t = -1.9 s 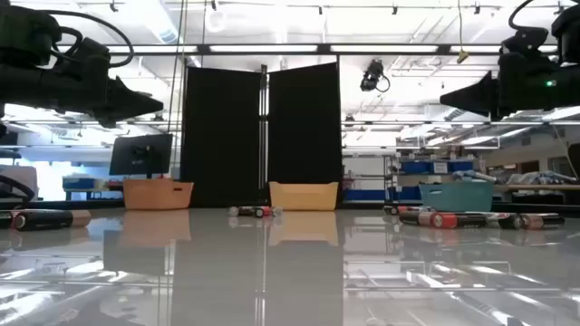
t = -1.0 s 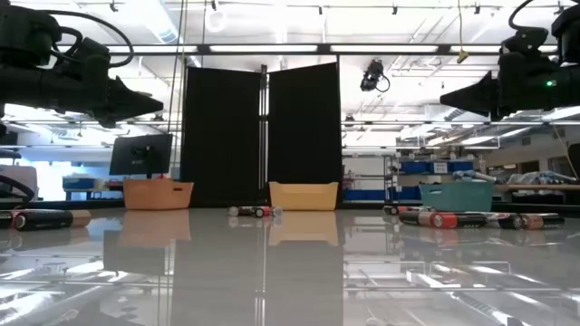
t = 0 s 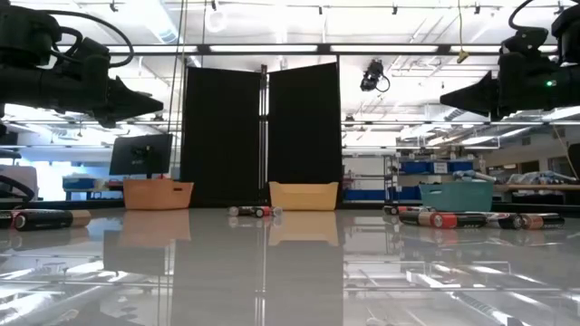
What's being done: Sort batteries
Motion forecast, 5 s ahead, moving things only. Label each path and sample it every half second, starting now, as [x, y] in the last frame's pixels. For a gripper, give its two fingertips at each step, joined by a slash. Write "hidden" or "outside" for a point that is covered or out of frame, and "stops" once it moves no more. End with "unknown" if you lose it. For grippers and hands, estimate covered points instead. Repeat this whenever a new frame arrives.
robot's left gripper: [165, 113]/[165, 113] [165, 113]/[165, 113] [165, 113]/[165, 113] [165, 113]/[165, 113] [165, 113]/[165, 113] [165, 101]/[165, 100] [165, 93]/[165, 93] [165, 95]/[165, 95] [164, 83]/[164, 82] [172, 105]/[172, 104] [180, 112]/[180, 111]
robot's right gripper: [441, 101]/[441, 101] [441, 100]/[441, 101] [441, 100]/[441, 101] [441, 100]/[441, 101] [446, 63]/[446, 63] [425, 103]/[425, 103] [385, 72]/[385, 72] [369, 121]/[370, 121] [363, 154]/[365, 155] [377, 174]/[380, 174] [385, 165]/[388, 165]

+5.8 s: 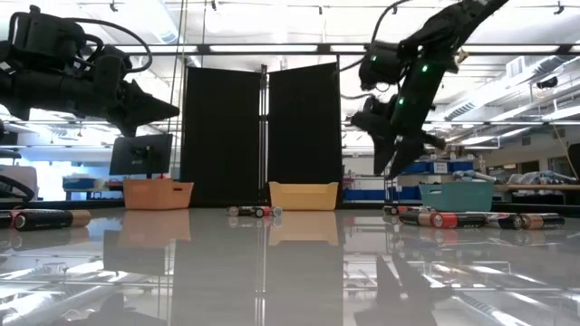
black battery: [391, 210] [389, 210] [388, 210] [374, 200] [344, 164] [318, 155] [305, 178] hidden hidden hidden hidden
red and black battery: [409, 209] [409, 209] [409, 209] [411, 209] [409, 209] [406, 209] [403, 208] [401, 208] [399, 207] stops
robot's right gripper: [377, 177]/[391, 179] [378, 199]/[393, 201] [378, 216]/[391, 216] [375, 213]/[379, 213] [324, 159]/[327, 160] [309, 149]/[312, 149] [293, 181]/[295, 180] [298, 189]/[300, 189] [301, 199]/[303, 199] [302, 204]/[306, 204] [285, 174]/[287, 175]

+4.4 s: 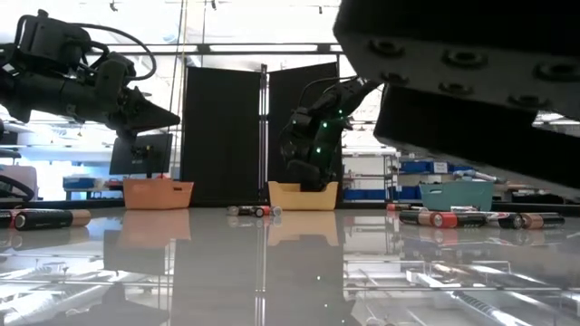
robot's left gripper: [183, 126]/[183, 126] [183, 123]/[183, 123] [179, 123]/[179, 122] [178, 116]/[178, 115] [180, 110]/[180, 110] [187, 101]/[186, 100] [201, 130]/[201, 130] [158, 152]/[157, 151] [23, 153]/[21, 152] outside outside
robot's right gripper: [302, 204]/[304, 204] [289, 177]/[293, 178] [261, 153]/[262, 153] [245, 150]/[245, 150] [303, 136]/[303, 136] [353, 126]/[353, 126] [372, 145]/[372, 145] [369, 143]/[369, 143] [369, 143]/[369, 143] [371, 146]/[372, 146] [372, 146]/[373, 147]

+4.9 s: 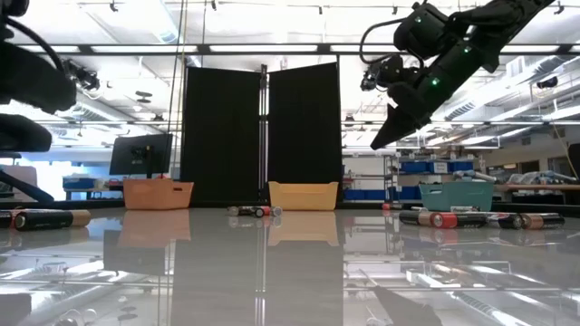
silver battery: hidden hidden hidden hidden hidden hidden hidden hidden hidden [213, 130] [291, 53]
silver and black battery: hidden hidden hidden hidden hidden hidden hidden [119, 215] [152, 213] [184, 212] [209, 210]
robot's left gripper: outside outside outside outside outside outside outside outside outside [237, 148]/[234, 145] [295, 61]/[294, 57]
robot's right gripper: [373, 147]/[373, 147] [372, 146]/[372, 146] [372, 146]/[372, 146] [372, 146]/[372, 146] [372, 146]/[372, 146] [373, 146]/[373, 146] [373, 147]/[373, 147] [374, 148]/[375, 148] [378, 154]/[378, 154] [364, 140]/[364, 141] [340, 61]/[340, 65]

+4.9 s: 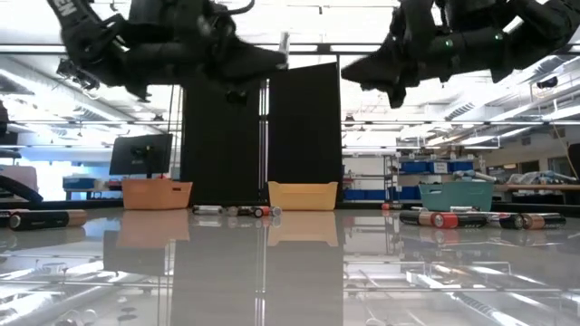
silver battery: [284, 51] [320, 60] [334, 57] [339, 55] [339, 56] [376, 102] hidden hidden hidden hidden hidden
robot's left gripper: [288, 68]/[287, 64] [323, 75]/[323, 71] [342, 68]/[342, 65] [342, 67]/[342, 64] [342, 78]/[343, 70] [336, 97]/[338, 91] [319, 81]/[320, 76] [299, 88]/[300, 84] stops
robot's right gripper: [341, 72]/[341, 75] [335, 32]/[336, 46] [335, 42]/[337, 55] [335, 44]/[336, 48] [336, 43]/[336, 47] [361, 95]/[363, 96] [425, 163]/[428, 162] [439, 198]/[444, 196] [436, 199]/[442, 197] [440, 188]/[446, 186] [384, 158]/[386, 158]

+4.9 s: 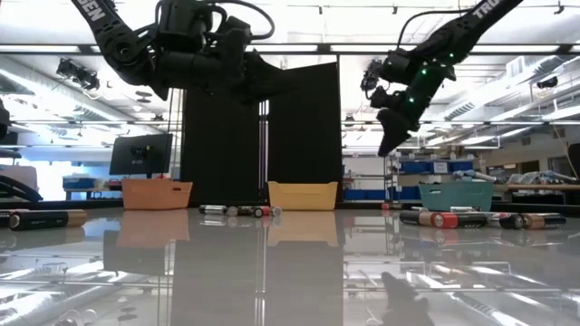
red and black battery: [392, 206] [392, 206] [392, 206] [391, 206] [375, 180] [341, 108] [321, 51] [319, 38] [320, 34] stops
robot's left gripper: [299, 89]/[300, 84] [300, 88]/[300, 83] [299, 92]/[299, 87] [299, 94]/[299, 89] [300, 86]/[300, 79] [296, 60]/[297, 52] [295, 48]/[295, 39] [306, 34]/[307, 19] [321, 26]/[321, 12] [321, 24]/[321, 15] [321, 21]/[321, 17]
robot's right gripper: [381, 154]/[383, 154] [392, 193]/[392, 191] [399, 206]/[399, 203] [399, 211]/[400, 210] [390, 188]/[391, 188] [335, 106]/[335, 108] [320, 55]/[321, 58] [319, 47]/[319, 50] [320, 44]/[320, 48] [319, 40]/[319, 43] [319, 38]/[319, 41]

